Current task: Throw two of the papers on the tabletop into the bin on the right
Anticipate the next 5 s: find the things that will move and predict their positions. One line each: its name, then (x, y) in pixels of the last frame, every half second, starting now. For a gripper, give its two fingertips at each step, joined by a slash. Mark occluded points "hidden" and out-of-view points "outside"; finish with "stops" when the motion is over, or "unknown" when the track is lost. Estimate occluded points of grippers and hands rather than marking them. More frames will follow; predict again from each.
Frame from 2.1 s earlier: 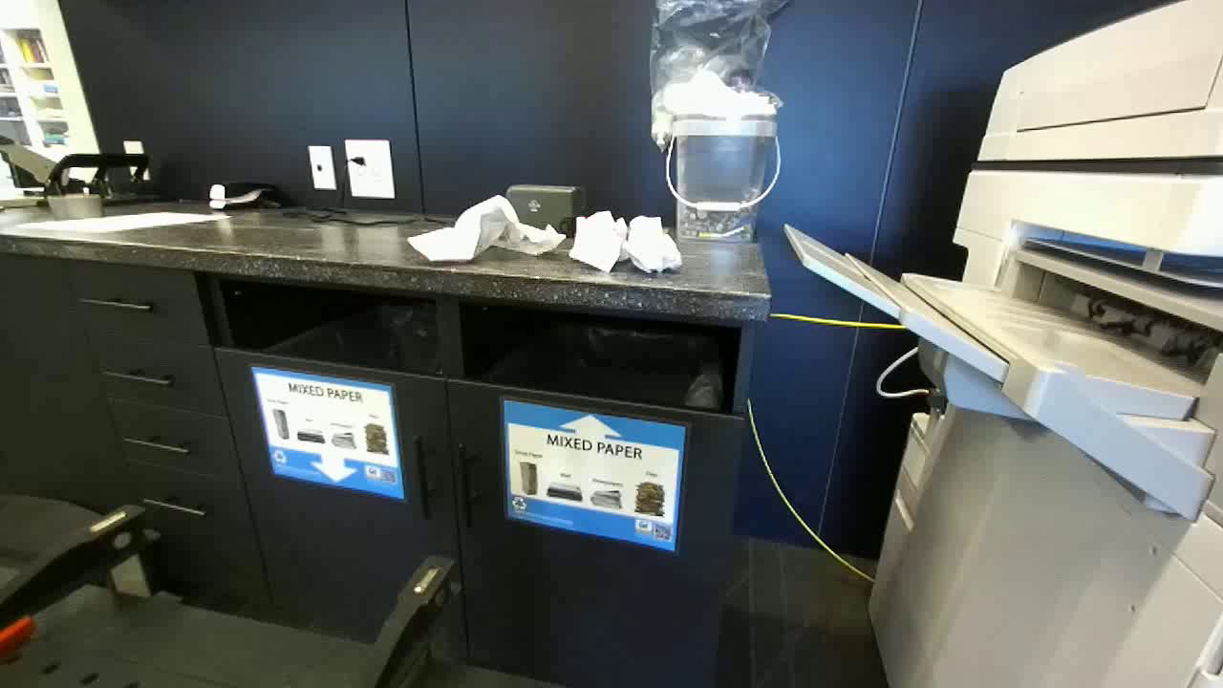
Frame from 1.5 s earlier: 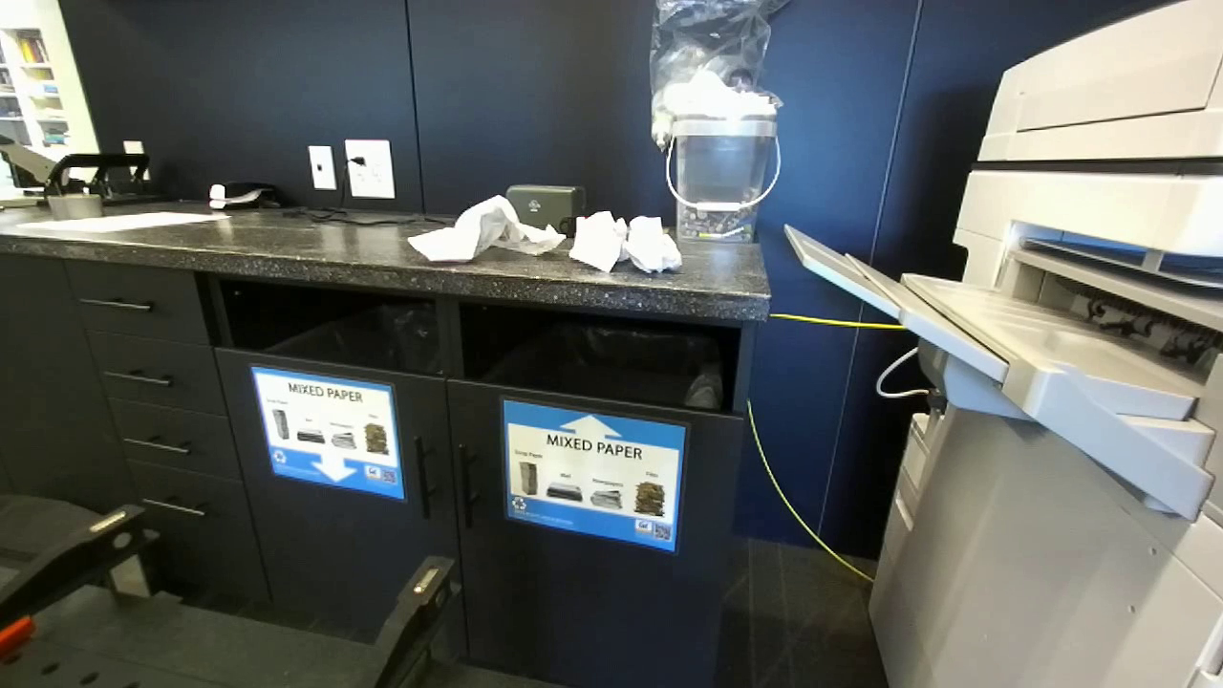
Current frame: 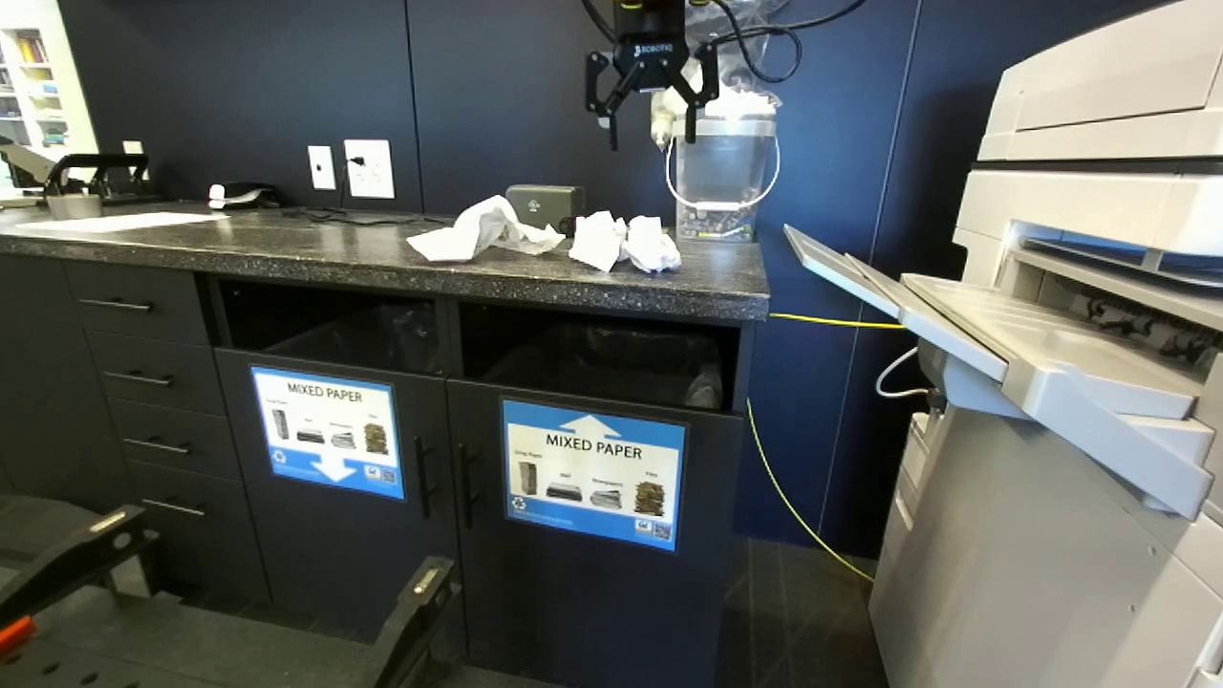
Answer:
gripper: (690, 141)/(619, 150) (704, 194)/(647, 210) (697, 211)/(651, 228) (701, 222)/(663, 235) (684, 211)/(651, 219) (660, 239)/(627, 244) (667, 256)/(631, 262) (675, 253)/(638, 260) (678, 252)/(640, 259) (673, 258)/(647, 263) (666, 261)/(656, 263)

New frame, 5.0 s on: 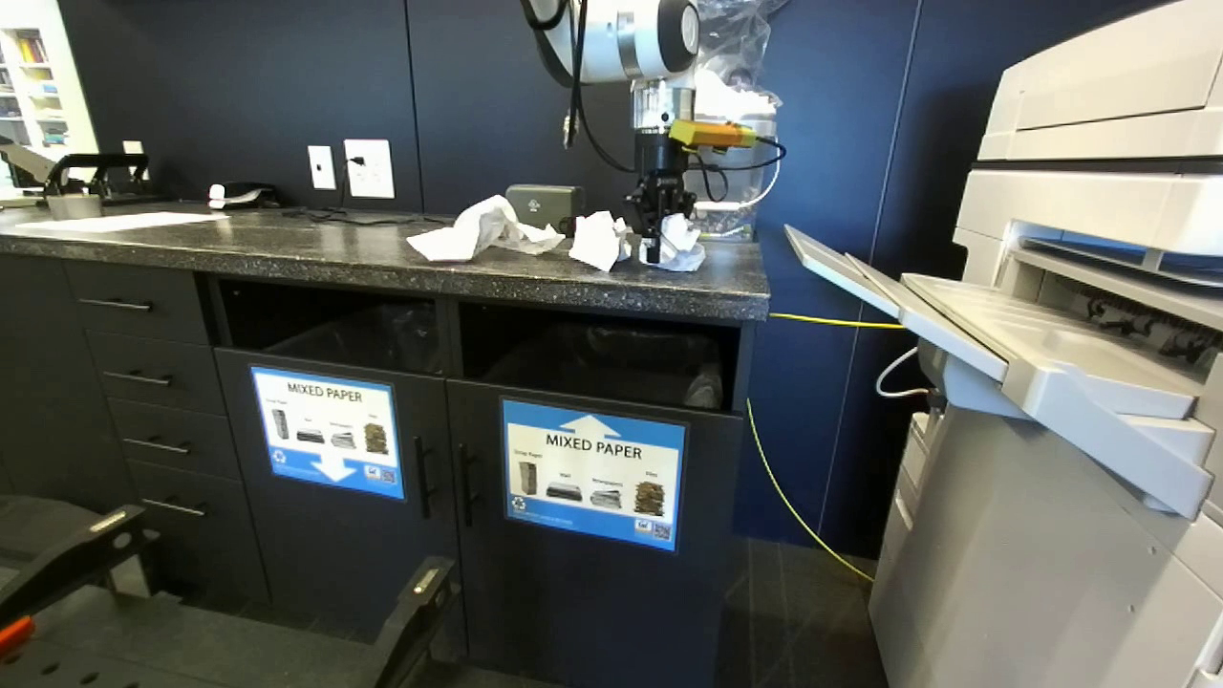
crumpled white paper ball: (673, 243) (660, 234) (629, 223) (539, 237) (483, 286) (472, 351) (516, 373) (559, 390) hidden hidden hidden
gripper: (666, 261)/(656, 263) (668, 260)/(660, 261) (623, 240)/(612, 240) (538, 256)/(524, 256) (495, 299)/(480, 298) (482, 369)/(466, 370) (535, 366)/(520, 367) (559, 383)/(545, 384) (588, 380)/(576, 382) (594, 364)/(583, 367) (595, 346)/(589, 347)

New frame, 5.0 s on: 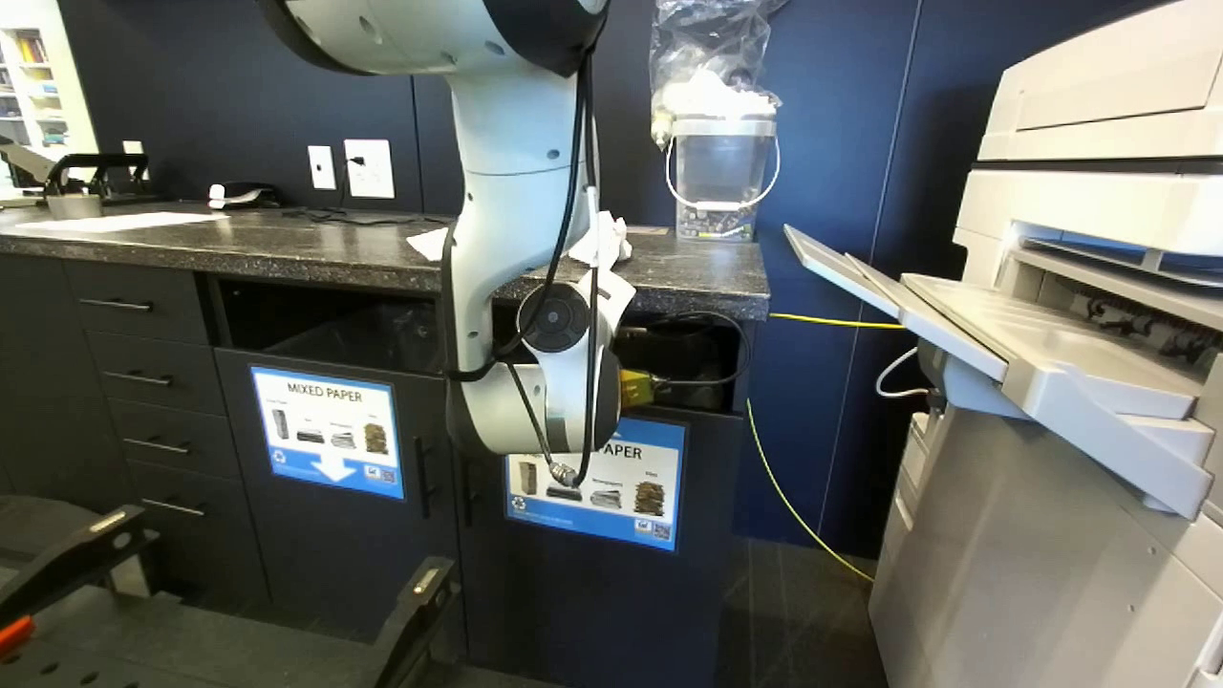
gripper: (595, 346)/(589, 347) (599, 338)/(593, 340) (601, 335)/(592, 337) (613, 333)/(575, 341) (616, 350)/(566, 359) (623, 368)/(572, 376) (628, 356)/(576, 368) (644, 363)/(586, 378) (660, 367)/(592, 388) (683, 258)/(612, 288) (652, 129)/(588, 156)

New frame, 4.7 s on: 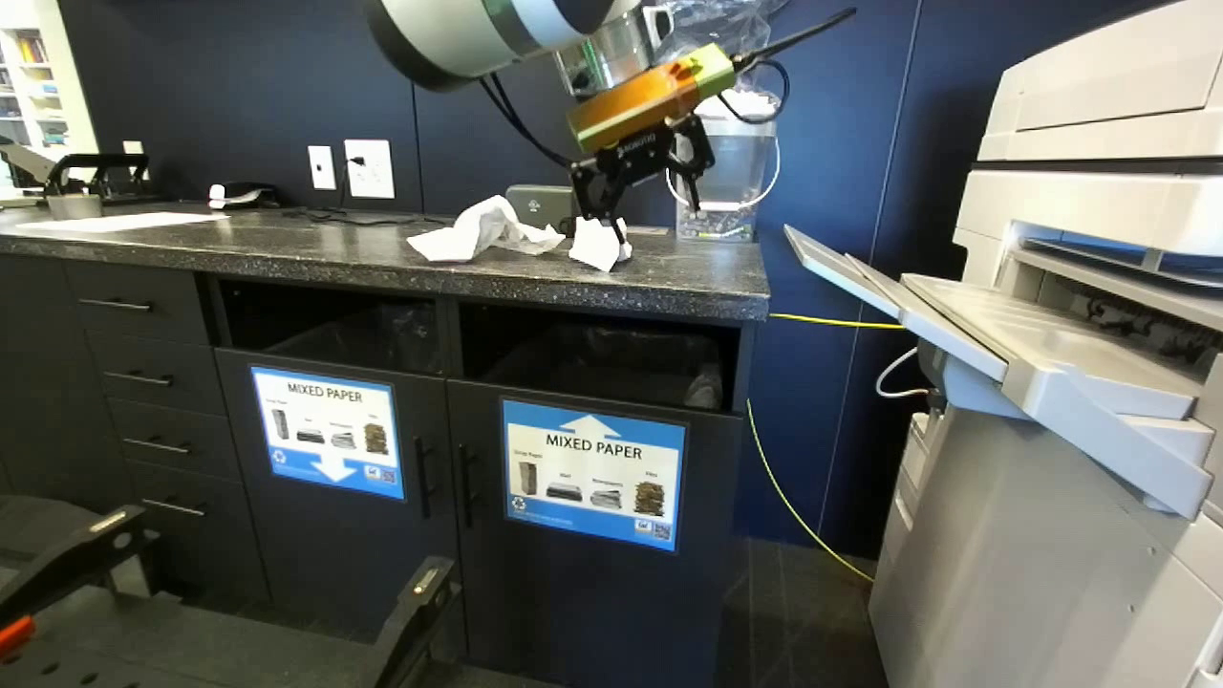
gripper: (690, 209)/(622, 241) (617, 114)/(554, 133) (596, 115)/(534, 119) (629, 163)/(572, 170) (595, 184)/(542, 187) (597, 211)/(544, 217) (614, 214)/(560, 222) (625, 206)/(571, 215) (623, 223)/(570, 228) (633, 210)/(583, 215) (612, 196)/(561, 197)

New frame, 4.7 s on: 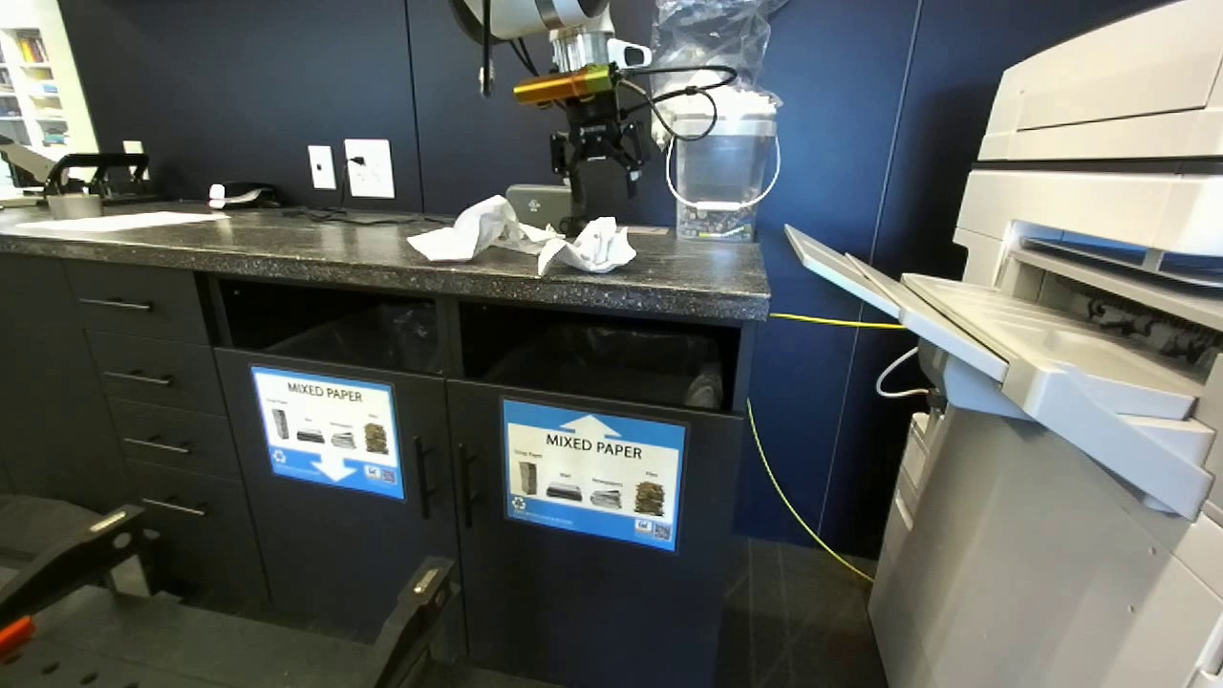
crumpled white paper sheet: (590, 247) (590, 247) (590, 247) (590, 247) (589, 248) (589, 248) (586, 249) (583, 250) (576, 251) (555, 263) (524, 316)
gripper: (633, 196)/(582, 201) (587, 201)/(535, 197) (563, 224)/(516, 212) (583, 232)/(542, 219) (591, 238)/(555, 225) (597, 254)/(566, 242) (596, 263)/(569, 252) (588, 263)/(575, 258) (580, 260)/(576, 259) (555, 266)/(552, 266) (515, 307)/(512, 306)

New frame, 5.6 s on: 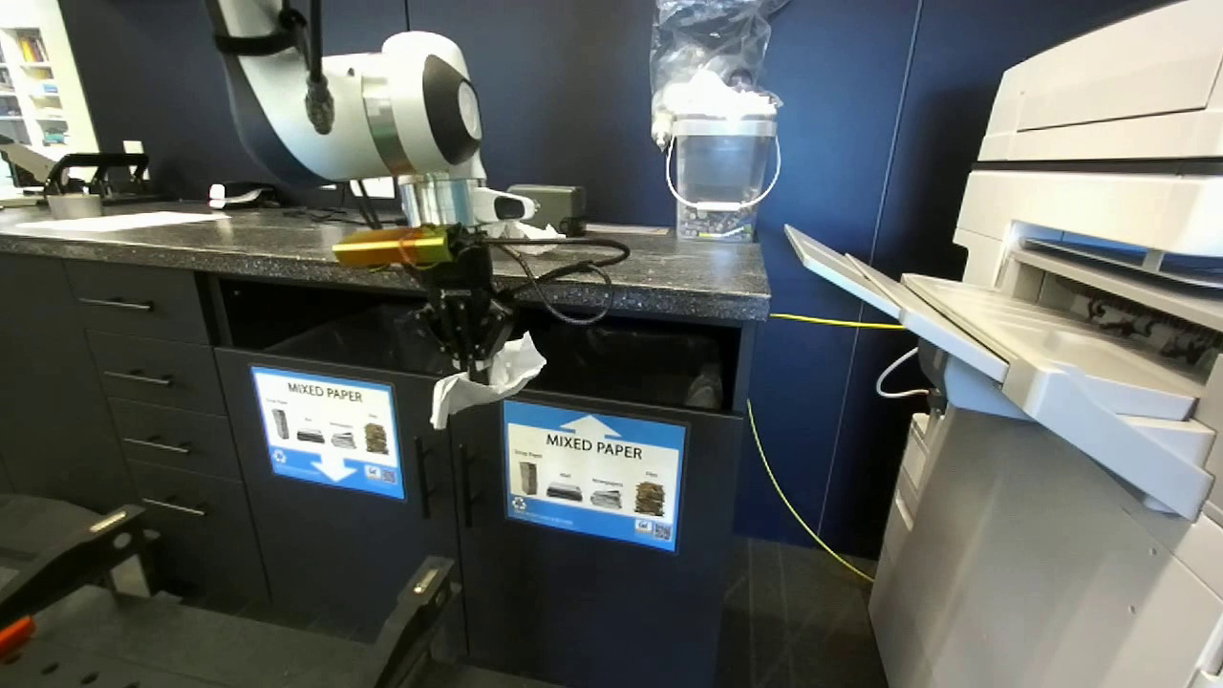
crumpled white paper sheet: (485, 380) (516, 385) (548, 348) (554, 367) (562, 377) (571, 367) hidden hidden hidden hidden hidden
gripper: (480, 388)/(475, 387) (510, 393)/(504, 394) (542, 344)/(536, 344) (533, 380)/(527, 381) (554, 377)/(548, 378) (562, 373)/(557, 374) (580, 363)/(575, 363) (592, 351)/(588, 352) (591, 351)/(587, 351) (591, 341)/(587, 342) (599, 343)/(580, 344)

